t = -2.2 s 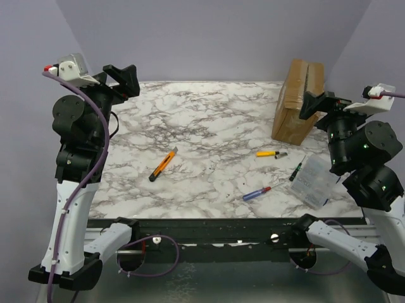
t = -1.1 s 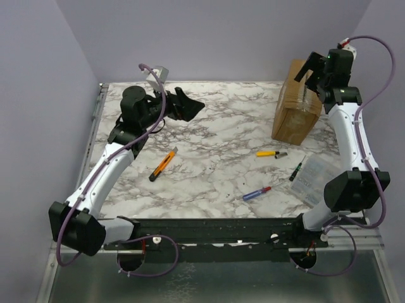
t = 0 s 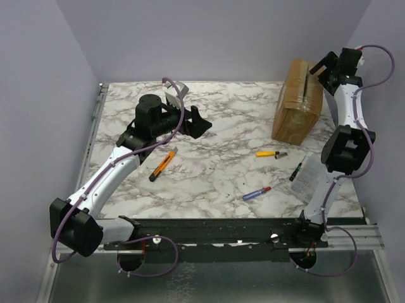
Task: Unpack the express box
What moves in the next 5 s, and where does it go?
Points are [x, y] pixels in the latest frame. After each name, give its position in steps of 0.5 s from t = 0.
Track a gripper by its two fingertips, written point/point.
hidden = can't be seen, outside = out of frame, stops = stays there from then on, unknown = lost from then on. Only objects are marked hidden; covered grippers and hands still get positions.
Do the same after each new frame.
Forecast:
taped cardboard box: [298, 102] [279, 108] [254, 116] [240, 126] [232, 134] [233, 135] [231, 135] [229, 135] stops
orange utility knife: [163, 165] [163, 165] [163, 165] [163, 165] [163, 165] [163, 165] [163, 165] [163, 165] [163, 165] [167, 167] [172, 147]
yellow-handled screwdriver: [271, 153] [270, 156] [270, 160] [270, 162] stops
robot's left gripper: [195, 114]/[212, 124] [194, 114]/[211, 123] [195, 116]/[212, 123] [197, 124]/[213, 128] [199, 130]/[215, 132] [202, 133]/[217, 135] [195, 126]/[211, 127] [147, 140]/[167, 134] [158, 159]/[176, 159] [169, 160]/[173, 160] [174, 149]/[179, 149]
robot's right gripper: [311, 71]/[324, 86] [290, 81]/[298, 93] [255, 88]/[262, 100] [244, 98]/[248, 113] [239, 104]/[247, 117] [245, 123]/[256, 129] [240, 135]/[249, 142] [246, 129]/[260, 131] [247, 138]/[261, 138] [256, 136]/[274, 139] [255, 140]/[272, 141]

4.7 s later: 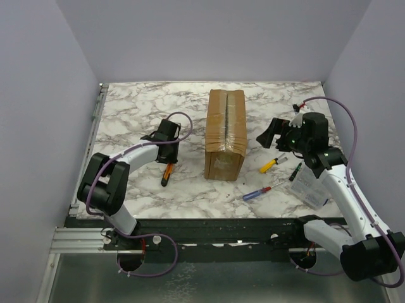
orange utility knife: [169, 168] [175, 132] [192, 108] [196, 121] [197, 121] [198, 120] [202, 118] [235, 101] hidden hidden hidden
robot's left gripper: [171, 160]/[175, 161] [174, 128]/[178, 128] [191, 97]/[193, 94] [192, 116]/[192, 112] [193, 114]/[192, 110] [194, 115]/[194, 111] [194, 115]/[193, 110] [193, 121]/[196, 104] [201, 120]/[213, 113] [208, 144]/[223, 142] [201, 154]/[215, 152]
robot's right gripper: [258, 138]/[276, 141] [252, 140]/[268, 140] [211, 153]/[224, 138] [195, 131]/[213, 120] [191, 121]/[208, 114] [189, 120]/[203, 115] [193, 117]/[205, 113] [217, 101]/[229, 100] [273, 88]/[286, 91] [252, 113]/[264, 113] [233, 123]/[242, 121]

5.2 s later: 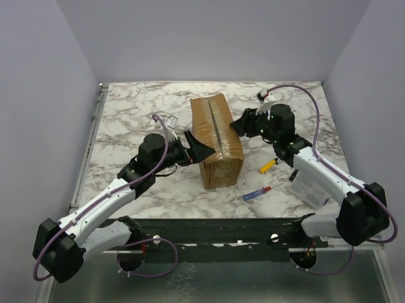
orange utility knife: hidden hidden [251, 109] [233, 123] [224, 133] [221, 134] [218, 132] [213, 125] [212, 126] [213, 128] [223, 126]
robot's left gripper: [201, 153]/[215, 150] [179, 130]/[200, 131] [199, 110]/[217, 125] [209, 120]/[219, 146] [209, 129]/[218, 151] [207, 128]/[215, 141] [211, 136]/[214, 142] [207, 131]/[210, 136] [207, 130]/[211, 135] [208, 130]/[212, 135] [202, 122]/[215, 138]
robot's right gripper: [231, 124]/[240, 122] [252, 107]/[264, 107] [243, 103]/[252, 102] [226, 121]/[232, 119] [215, 132]/[220, 130] [211, 132]/[216, 130] [207, 126]/[217, 124] [222, 119]/[234, 117] [202, 124]/[212, 123] [202, 121]/[209, 120] [219, 116]/[223, 117]

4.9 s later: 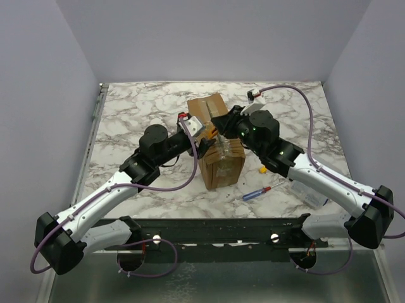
taped cardboard box: [217, 141] [217, 141] [217, 141] [209, 145] [207, 150] stops
orange utility knife: [219, 128] [254, 112] [243, 112] [234, 117] [242, 121] [241, 110] [221, 98] [202, 87] [192, 94] stops
robot's left gripper: [203, 123]/[216, 139] [197, 117]/[213, 130] [182, 132]/[201, 130] [193, 150]/[206, 145] [169, 138]/[188, 135] [170, 95]/[189, 94] [169, 96]/[186, 97] [173, 106]/[186, 106] [178, 107]/[185, 106] stops
robot's right gripper: [214, 118]/[218, 118] [251, 102]/[254, 103] [242, 101]/[246, 101] [226, 112]/[229, 112] [236, 114]/[239, 114] [232, 102]/[235, 101] [204, 86]/[207, 86] [196, 80]/[200, 80] [186, 86]/[190, 86] stops

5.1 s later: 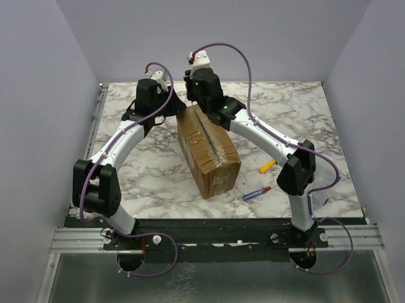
taped cardboard box: [208, 150] [208, 150] [208, 151] [214, 152] [223, 154] [223, 154] [220, 152] [213, 152] stops
orange utility knife: [192, 92] [192, 92] [193, 92] [195, 95] [197, 99] [196, 99] [196, 97] [194, 95] stops
robot's left gripper: [180, 106]/[185, 105] [181, 106]/[185, 105] [179, 108]/[191, 107] [184, 107]/[190, 107] [175, 119]/[188, 118] [177, 106]/[189, 106] [180, 118]/[193, 120] [177, 113]/[187, 114] stops
robot's right gripper: [187, 84]/[191, 83] [187, 85]/[191, 84] [188, 87]/[192, 86] [190, 88]/[194, 87] [192, 93]/[196, 92] [192, 92]/[196, 91] [190, 92]/[194, 91] [188, 91]/[192, 90] [185, 86]/[188, 85] stops

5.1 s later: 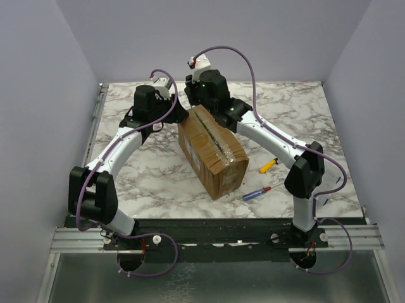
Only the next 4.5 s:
orange utility knife: [193, 95] [196, 98] [200, 102] [205, 107] [209, 113] [211, 120] [212, 124] [210, 122] [215, 127] [221, 130]
robot's left gripper: [179, 112]/[186, 113] [179, 113]/[187, 113] [179, 112]/[187, 113] [179, 112]/[187, 113] [179, 112]/[186, 113] [177, 113]/[185, 114] [172, 112]/[183, 112] [189, 111]/[194, 111] stops
robot's right gripper: [186, 90]/[190, 89] [189, 93]/[193, 91] [194, 98]/[198, 96] [198, 103]/[202, 101] [201, 108]/[205, 107] [206, 120]/[210, 119] [206, 119]/[209, 118] [202, 117]/[206, 116] [207, 122]/[211, 120] [213, 125]/[217, 123]

